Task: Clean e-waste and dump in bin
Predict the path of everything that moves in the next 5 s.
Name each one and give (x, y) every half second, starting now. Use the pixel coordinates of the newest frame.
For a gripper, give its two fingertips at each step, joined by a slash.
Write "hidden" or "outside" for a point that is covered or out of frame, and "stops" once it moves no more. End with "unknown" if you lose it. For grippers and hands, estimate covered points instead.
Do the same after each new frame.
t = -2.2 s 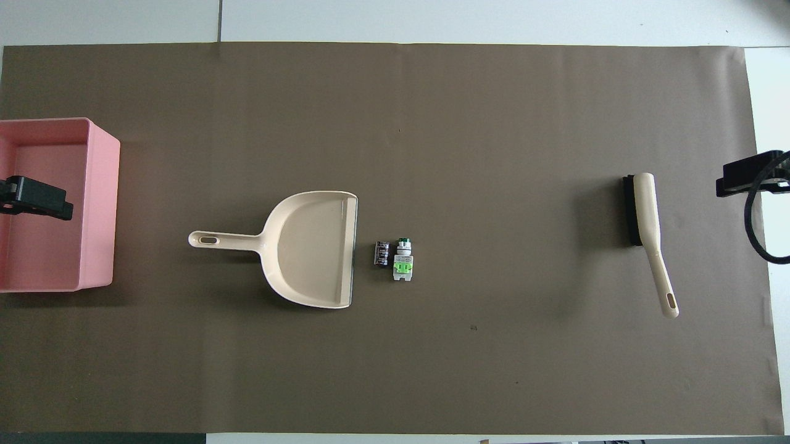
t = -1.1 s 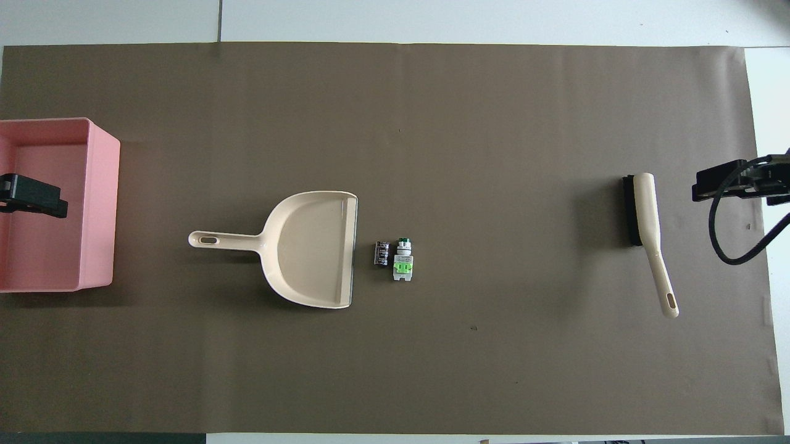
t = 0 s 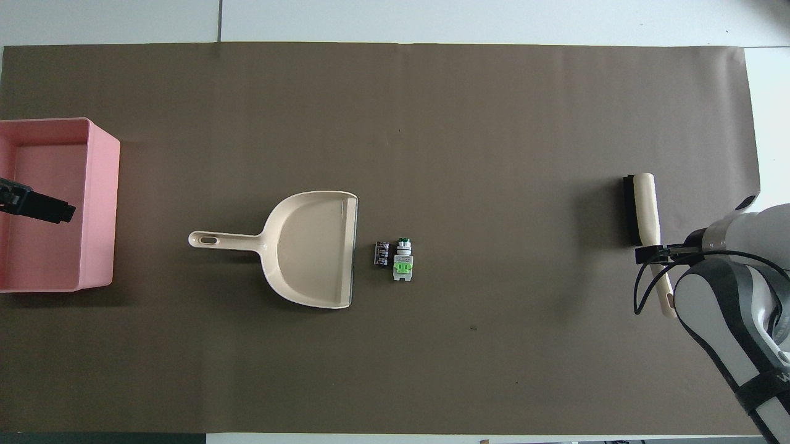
beige hand brush with black bristles: (649, 241) (649, 241) (649, 241) (635, 241) (573, 250) (493, 286) (457, 299) (419, 302) (368, 296) (331, 290) (391, 285)
small black capacitor: (381, 254) (381, 254) (381, 254) (381, 254) (381, 254) (381, 254) (381, 254) (373, 251) (341, 240) (294, 224) (282, 217)
grey and green push-button switch: (402, 260) (402, 260) (402, 260) (402, 260) (402, 260) (402, 260) (402, 260) (391, 260) (355, 257) (313, 248) (304, 241)
robot's left gripper: (59, 211)/outside (120, 222)/(86, 180) (196, 231)/(183, 185) (221, 245)/(217, 203) (240, 262)/(237, 223) (241, 252)/(240, 235) (233, 249)/(231, 233) (240, 251)/(240, 234) (242, 252)/(243, 236) (243, 251)/(244, 235) (238, 246)/(239, 230)
robot's right gripper: (687, 257)/(640, 257) (683, 261)/(638, 264) (662, 263)/(650, 263) (659, 260)/(646, 260) (578, 268)/(564, 267) (499, 312)/(486, 310) (465, 327)/(452, 326) (432, 328)/(420, 327) (367, 326)/(355, 325) (328, 313)/(316, 311) (381, 322)/(366, 321)

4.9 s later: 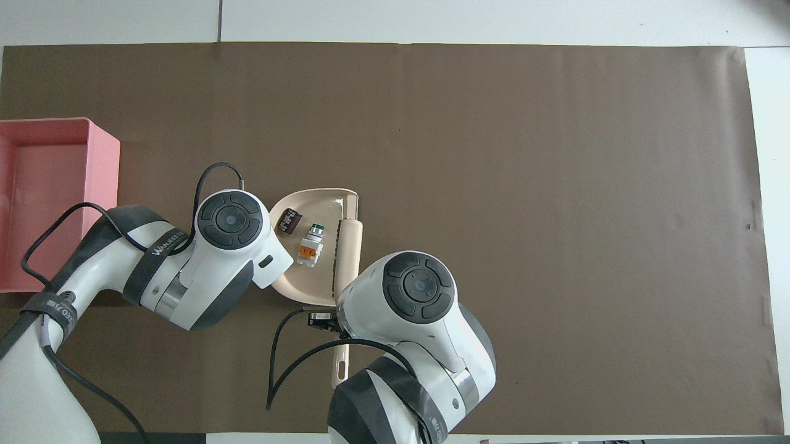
beige dustpan: (284, 247) (257, 229) (177, 203) (57, 182) (2, 190) (2, 188) (2, 190) (2, 190) hidden hidden hidden
beige hand brush with black bristles: (344, 297) (509, 255) (636, 242) (654, 241) (648, 242) (645, 245) stops
small black capacitor: (289, 221) (265, 206) (188, 180) (74, 158) (1, 164) hidden hidden hidden hidden (77, 181) (85, 180)
grey and green push-button switch: (311, 245) (286, 229) (206, 204) (89, 184) (7, 194) hidden (20, 205) (72, 250) stops
robot's left gripper: (240, 246)/(242, 231) (220, 235)/(221, 219) (129, 209)/(131, 192) (2, 193)/(3, 174) outside outside outside outside outside outside outside
robot's right gripper: (349, 325)/(335, 324) (511, 290)/(496, 288) (650, 271)/(636, 270) (669, 265)/(656, 265) (661, 265)/(648, 266) (656, 268)/(644, 269) (662, 270)/(635, 273) (685, 235)/(634, 242) (747, 183)/(680, 188) outside/(729, 180) outside/(719, 183)

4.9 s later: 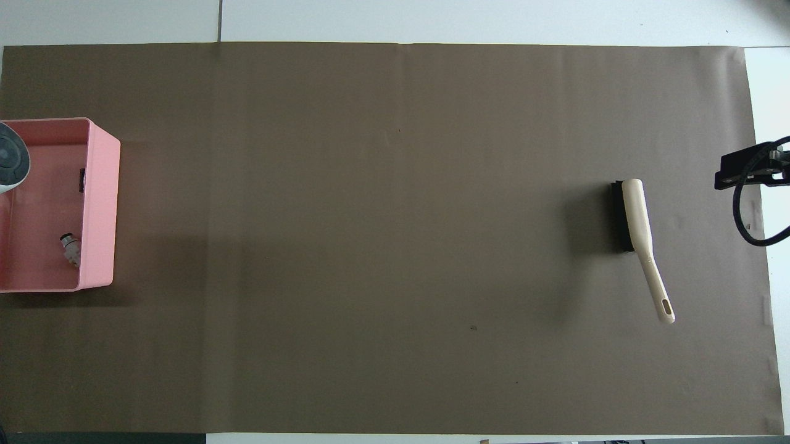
beige dustpan: hidden (5, 191) (99, 203) (212, 231) (262, 245) (271, 247) stops
robot's left gripper: outside outside outside/(1, 172) (166, 225)/(171, 208) (216, 241)/(219, 225) (224, 243)/(227, 228) (229, 247)/(230, 231) (228, 248)/(229, 231) (185, 255)/(168, 212) (140, 245)/(95, 219) (90, 215)/(32, 205)

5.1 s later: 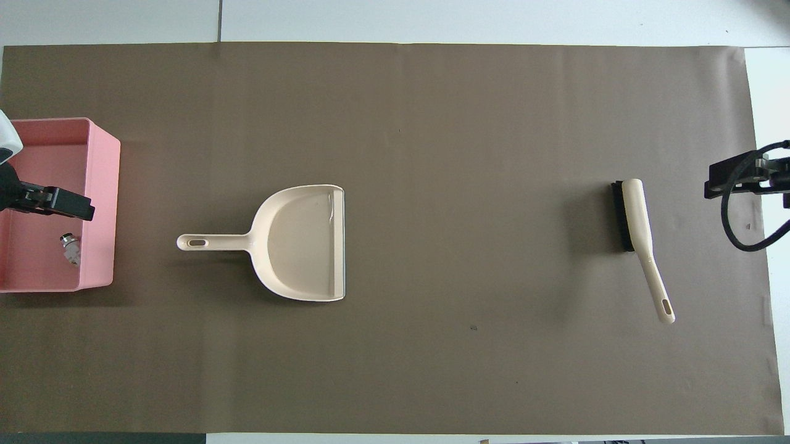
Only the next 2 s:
robot's left gripper: (79, 210)/(19, 204) (54, 203)/outside (56, 212)/outside stops

